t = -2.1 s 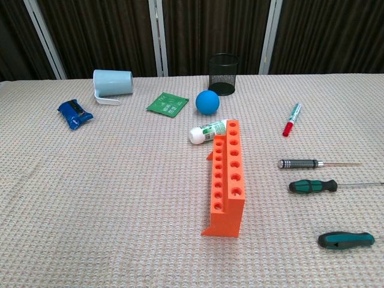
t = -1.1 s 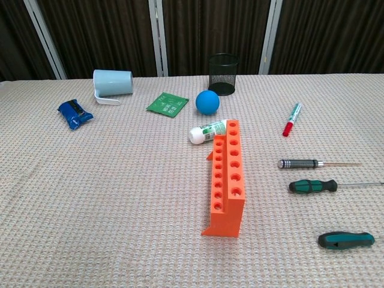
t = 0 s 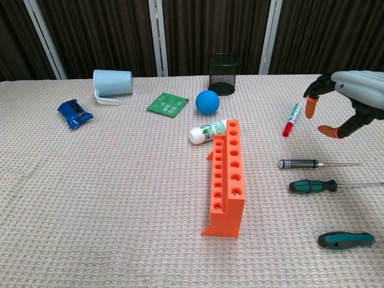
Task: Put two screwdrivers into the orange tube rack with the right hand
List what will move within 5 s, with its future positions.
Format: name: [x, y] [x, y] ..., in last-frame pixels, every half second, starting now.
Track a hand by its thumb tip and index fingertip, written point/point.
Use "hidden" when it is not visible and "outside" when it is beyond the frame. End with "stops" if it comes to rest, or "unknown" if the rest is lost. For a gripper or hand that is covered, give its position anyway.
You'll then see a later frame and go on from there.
black and silver screwdriver: [312, 164] [312, 164] [312, 164] [312, 164] [309, 162] [308, 159] [303, 142] [294, 103] [273, 73] [255, 71] [240, 87]
right robot hand: [319, 128]/[309, 118] [306, 154]/[295, 141] [299, 166]/[289, 152] [292, 170]/[287, 160] [291, 166]/[285, 156] [292, 164]/[287, 156] [294, 146]/[288, 136] [291, 93]/[288, 77] [275, 54]/[270, 43] [257, 47]/[250, 38] [244, 62]/[235, 51]

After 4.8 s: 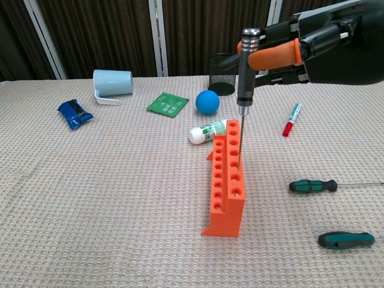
black and silver screwdriver: [245, 86] [230, 89] [237, 97] [243, 106] [248, 117] [249, 127] [243, 145] [236, 156] [234, 160] [236, 165] [236, 167]
right robot hand: [249, 61]/[241, 50] [233, 65]/[225, 53] [239, 74]/[232, 63] [245, 84]/[238, 73] [253, 100]/[246, 86] [255, 112]/[249, 96] [247, 132]/[241, 115] [238, 144]/[232, 127] [235, 148]/[229, 132] [234, 154]/[228, 137] [233, 155]/[227, 138]

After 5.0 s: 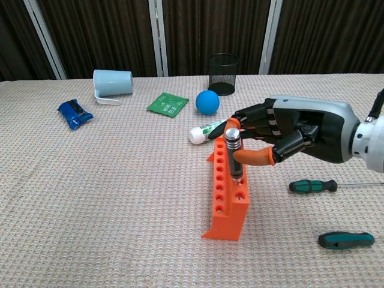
black and silver screwdriver: [236, 167] [232, 164] [230, 174] [220, 176] stops
right robot hand: [233, 155]/[227, 138] [229, 153]/[223, 136] [230, 169]/[222, 140] [234, 156]/[218, 124] [253, 128]/[231, 91] [282, 139]/[262, 111] [324, 158]/[306, 137] [336, 179]/[318, 164] [339, 188]/[321, 170] [335, 197]/[317, 178] [325, 199]/[309, 181]

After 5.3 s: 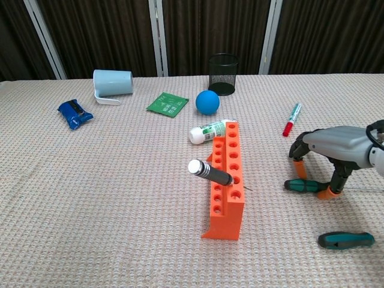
green and black screwdriver: [323, 187] [325, 193] [325, 195] [323, 192] [313, 168] [299, 105] [284, 52] [265, 46] [260, 67] [255, 69] [250, 80]
right robot hand: [317, 196]/[304, 179] [324, 204]/[309, 186] [322, 205]/[309, 188] [317, 200]/[306, 186] [309, 175]/[300, 159] [296, 107]/[293, 89] [286, 46]/[280, 35] [271, 35]/[265, 24] [260, 64]/[256, 52] [255, 67]/[251, 55] [249, 78]/[246, 65]

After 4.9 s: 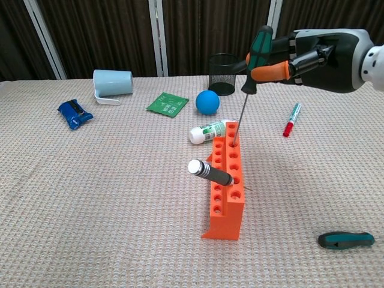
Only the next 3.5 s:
green and black screwdriver: [252, 76] [242, 93] [237, 112] [234, 126] [234, 137] stops
right robot hand: [251, 74]/[248, 62] [240, 93]/[236, 78] [233, 112]/[230, 97] [231, 128]/[227, 111] [231, 140]/[225, 119] [241, 126]/[222, 94] [297, 78]/[279, 47] [380, 68]/[361, 38]

